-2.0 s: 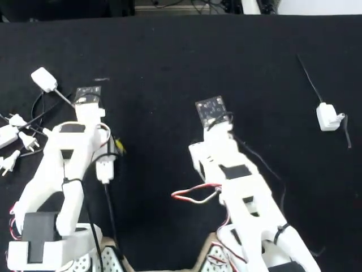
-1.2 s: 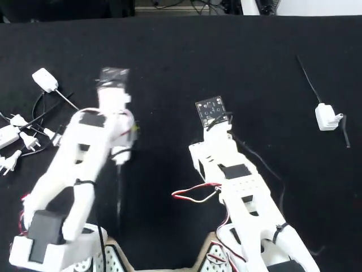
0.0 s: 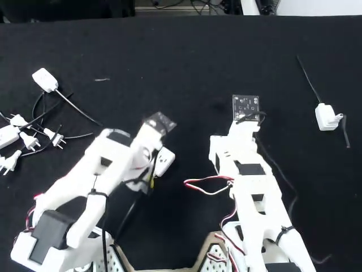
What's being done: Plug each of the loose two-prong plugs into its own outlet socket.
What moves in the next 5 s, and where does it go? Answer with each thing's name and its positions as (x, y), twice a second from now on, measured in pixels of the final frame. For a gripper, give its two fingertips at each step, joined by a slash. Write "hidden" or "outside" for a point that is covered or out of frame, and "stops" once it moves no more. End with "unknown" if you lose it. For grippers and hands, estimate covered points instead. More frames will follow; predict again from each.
white outlet socket with black cord: (162, 163) (150, 153) (140, 144) (142, 146) (150, 156) (159, 166) stops
left gripper: (152, 187)/(137, 178) (133, 163)/(118, 159) (121, 142)/(106, 143) (132, 139)/(117, 142) (137, 153)/(124, 152) (143, 167)/(131, 163) (160, 174)/(148, 168) (158, 162)/(147, 162) (156, 159)/(146, 160) (157, 158)/(146, 159) (158, 155)/(147, 157)

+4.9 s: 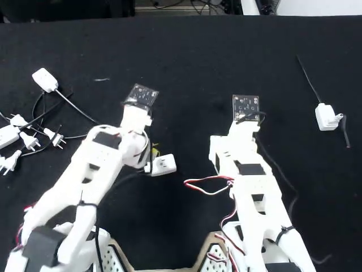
white outlet socket with black cord: (161, 165) (162, 170) (163, 179) (163, 180) (164, 178) (164, 176) (166, 179) (168, 183) (170, 191) (171, 200) (171, 199)
left gripper: (158, 154)/(147, 157) (159, 159)/(147, 159) (156, 152)/(143, 153) (156, 168)/(144, 166) (158, 166)/(146, 165) (160, 165)/(148, 163) (162, 166)/(150, 164) (163, 167)/(151, 165) (164, 170)/(153, 168) (166, 173)/(154, 171) (148, 175)/(132, 175)

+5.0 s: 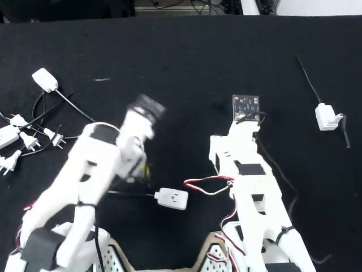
white outlet socket with black cord: (171, 199) (173, 195) (174, 180) (169, 166) (169, 165) (165, 163) stops
left gripper: (148, 175)/(132, 175) (169, 201)/(157, 190) (171, 184)/(162, 177) (162, 161)/(152, 160) (157, 171)/(144, 168) (142, 168)/(130, 165) (110, 152)/(99, 152) (69, 137)/(56, 141) (36, 135)/(23, 141) (24, 140)/(11, 143) (25, 146)/(12, 144)
right gripper: (238, 156)/(230, 156) (242, 156)/(234, 156) (249, 156)/(241, 156) (249, 156)/(241, 156) (249, 156)/(241, 156) (247, 156)/(239, 156) stops

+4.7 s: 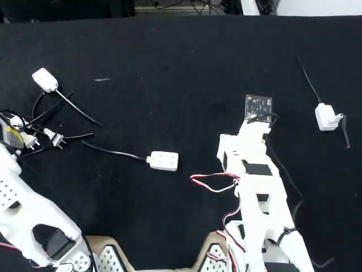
white two-prong plug with black cord: (29, 141) (29, 141) (29, 141) (29, 141) (27, 141) (19, 135) (20, 134) (23, 134) hidden (24, 134) (24, 134)
left gripper: (24, 142)/(10, 143) (26, 148)/(14, 145) (25, 152)/(17, 148) (29, 154)/(18, 149) (25, 152)/(19, 150) (13, 141)/(9, 141) outside outside (64, 113)/(59, 114) (160, 132)/(155, 131) (201, 149)/(193, 148)
right gripper: (245, 156)/(238, 156) (245, 156)/(238, 156) (245, 156)/(238, 156) (245, 156)/(238, 156) (245, 156)/(238, 156) (245, 156)/(238, 156) (245, 156)/(238, 156) (245, 156)/(238, 156) (248, 156)/(240, 156) (261, 156)/(254, 154) (264, 156)/(257, 154)

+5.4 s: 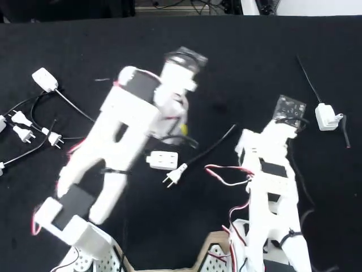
white two-prong plug with black cord: (175, 175) (175, 175) (175, 175) (175, 175) (176, 177) (185, 189) (193, 199) (192, 200) (191, 201) (190, 200) (189, 198)
left gripper: (186, 135)/(169, 133) (132, 152)/(118, 153) (129, 153)/(115, 154) (125, 153)/(112, 155) (122, 154)/(110, 156) (123, 156)/(112, 157) stops
right gripper: (263, 156)/(256, 154) (246, 156)/(238, 156) (231, 158)/(221, 160) (215, 160)/(204, 164) (200, 162)/(189, 166) (211, 167)/(204, 171) (219, 172)/(214, 176) (214, 175)/(211, 183) (209, 178)/(207, 189) (207, 178)/(204, 189) (206, 176)/(201, 185)

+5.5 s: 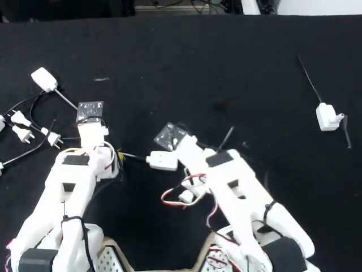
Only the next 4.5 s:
white two-prong plug with black cord: (187, 196) (198, 193) (206, 191) (206, 190) (205, 188) (205, 186) (205, 187) (205, 188) (201, 186) (202, 175)
right gripper: (206, 174)/(198, 181) (220, 171)/(214, 178) (225, 172)/(221, 181) (217, 177)/(216, 190) (217, 178)/(216, 188) (217, 178)/(216, 186) (217, 180)/(217, 187) (218, 181)/(218, 188) (214, 182)/(214, 188) (216, 175)/(214, 181)

